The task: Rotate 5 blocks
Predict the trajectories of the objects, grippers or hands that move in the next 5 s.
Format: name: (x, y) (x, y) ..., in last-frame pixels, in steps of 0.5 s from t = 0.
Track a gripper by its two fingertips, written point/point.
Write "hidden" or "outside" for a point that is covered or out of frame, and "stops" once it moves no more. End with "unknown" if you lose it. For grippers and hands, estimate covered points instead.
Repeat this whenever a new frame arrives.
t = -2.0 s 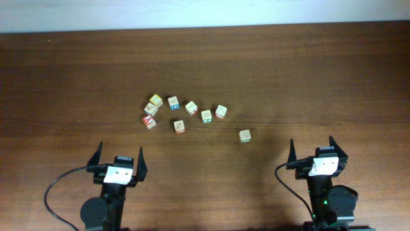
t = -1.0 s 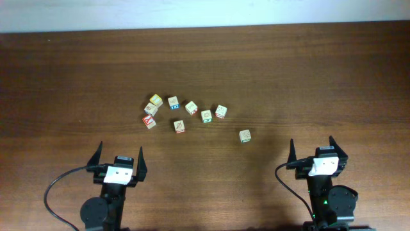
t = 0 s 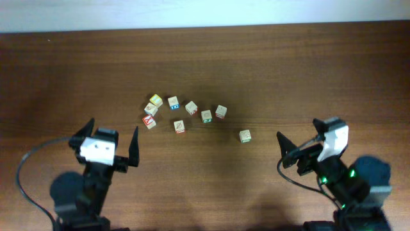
wooden block with red side: (221, 112) (221, 112) (221, 112) (221, 112) (221, 112) (221, 112) (221, 112) (222, 112) (225, 118) (233, 132) (234, 136)
robot's left gripper: (97, 119)/(137, 128) (129, 81)/(161, 91) (129, 89)/(159, 95) (120, 90)/(151, 93) stops
robot's right gripper: (279, 131)/(311, 119) (246, 100)/(273, 94) (235, 120)/(256, 117) (240, 137)/(253, 136) (243, 141)/(254, 142) (239, 137)/(260, 138) (210, 103)/(229, 107) (217, 108)/(229, 111) (219, 118)/(227, 118) (230, 136)/(238, 135) (231, 139)/(240, 138)

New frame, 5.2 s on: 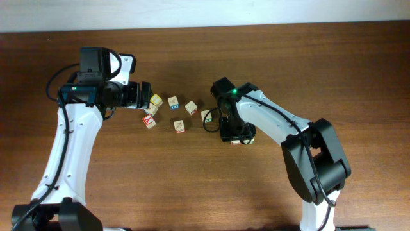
robot's right gripper: (229, 140)/(242, 139) (214, 136)/(221, 135) (219, 138)/(225, 138) (223, 139)/(229, 139) (226, 139)/(232, 139) (226, 141)/(232, 140) (200, 104)/(211, 102) (201, 111)/(211, 108) (202, 115)/(208, 113) (210, 111)/(212, 111) (215, 115)/(217, 114)

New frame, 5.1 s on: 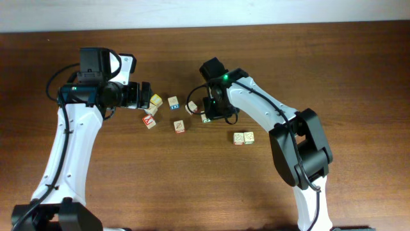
wooden block with green letter: (206, 117) (205, 117) (204, 116) (208, 116) (216, 119) (219, 119) (221, 119) (222, 119) (222, 127) (222, 135) (224, 136)
robot's right gripper: (213, 116)/(217, 115) (199, 114)/(210, 111) (202, 117)/(211, 115) (201, 115)/(207, 115) (213, 115)/(227, 115) (222, 117)/(234, 116) (232, 119)/(246, 118) (215, 114)/(227, 113) (218, 119)/(226, 119) (217, 135)/(224, 134) (220, 136)/(233, 135)

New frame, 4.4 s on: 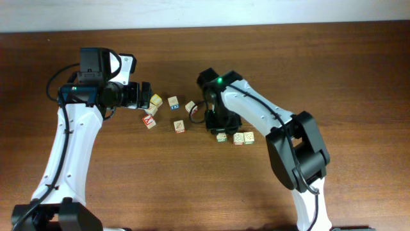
wooden block with green letter: (221, 135) (224, 136) (226, 136) (229, 137) (231, 136) stops
wooden block with red letter: (192, 108) (192, 108) (192, 108) (192, 108) (191, 108) hidden hidden (194, 122) (202, 122) stops
robot's right gripper: (217, 134)/(225, 133) (221, 136)/(232, 135) (212, 128)/(221, 127) (214, 134)/(222, 134) (196, 113)/(215, 109) (185, 109)/(199, 98) (193, 113)/(199, 110) (189, 120)/(195, 120) (202, 117)/(215, 116) (208, 118)/(219, 116) (218, 118)/(230, 116)

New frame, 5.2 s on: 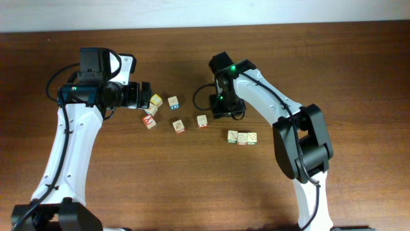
wooden block with red letter: (202, 121) (202, 121) (205, 120) (208, 119) (209, 119) (214, 117) (217, 116) (218, 116) hidden hidden hidden
robot's right gripper: (214, 117)/(225, 115) (204, 119)/(215, 117) (211, 118)/(221, 116) (213, 116)/(222, 113) (213, 115)/(222, 113) (218, 115)/(228, 113) (212, 110)/(224, 107) (207, 117)/(221, 112) (217, 117)/(222, 115) (215, 113)/(219, 110) (212, 120)/(217, 115)

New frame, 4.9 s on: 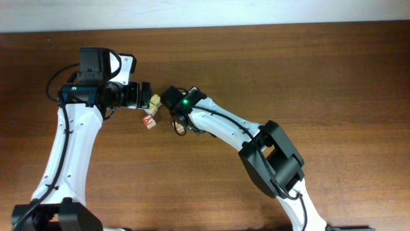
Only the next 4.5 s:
wooden block with red letter: hidden hidden (209, 121) (216, 129) (221, 135) (222, 137) (222, 137) (225, 138) stops
robot's right gripper: (213, 118)/(216, 115) (203, 128)/(213, 119) (203, 122)/(211, 119) (214, 127)/(220, 127) (217, 136)/(226, 136) (212, 132)/(225, 132) (202, 137)/(213, 135) (208, 137)/(219, 136) (201, 125)/(213, 123) (180, 126)/(191, 123)

